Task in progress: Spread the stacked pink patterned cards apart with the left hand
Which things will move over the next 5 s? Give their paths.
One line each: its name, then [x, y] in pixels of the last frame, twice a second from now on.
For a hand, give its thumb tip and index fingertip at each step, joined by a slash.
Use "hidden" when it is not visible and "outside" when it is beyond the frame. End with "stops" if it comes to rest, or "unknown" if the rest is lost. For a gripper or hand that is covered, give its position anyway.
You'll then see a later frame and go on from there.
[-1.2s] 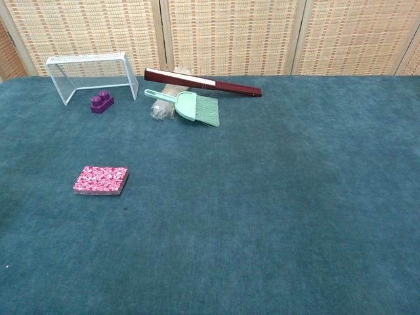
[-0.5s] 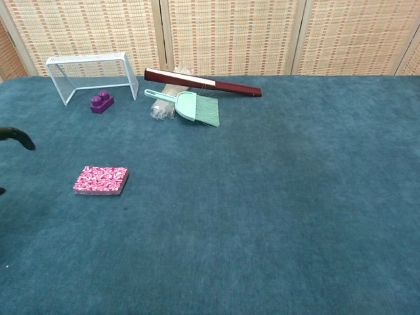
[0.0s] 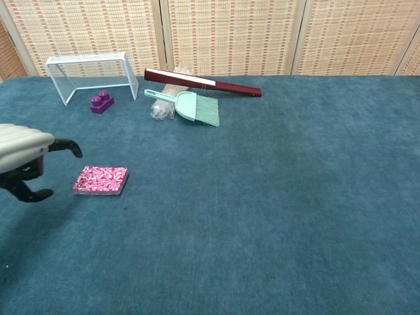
pink patterned card packet: [101, 179] [101, 179] [101, 179] [101, 179] [101, 179] [104, 177] [81, 168] [55, 159] [42, 165] [43, 170] [43, 170]
left robot hand: [51, 192]/[80, 156] [80, 191]/[92, 157] [90, 196]/[97, 162] [96, 196]/[102, 165] [95, 195]/[101, 167] [99, 192]/[104, 165] [75, 182]/[82, 155] [47, 174]/[56, 147] [33, 179]/[44, 151] [39, 185]/[53, 149] [67, 190]/[81, 155]

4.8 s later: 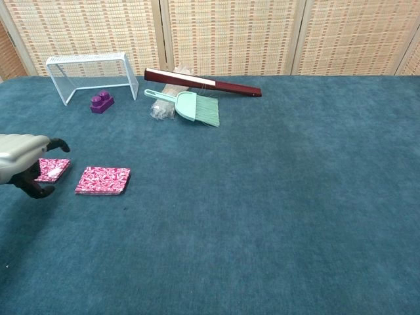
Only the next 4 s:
pink patterned card packet: [103, 180] [103, 180] [105, 179] [107, 178] [101, 178] [77, 175] [24, 193] [20, 209] [21, 210]
left robot hand: [52, 188]/[68, 151] [89, 194]/[101, 161] [93, 194]/[102, 166] [94, 192]/[103, 165] [87, 191]/[96, 164] [61, 190]/[73, 161] [2, 209]/[18, 177] [0, 224]/[14, 189] [0, 216]/[12, 175]

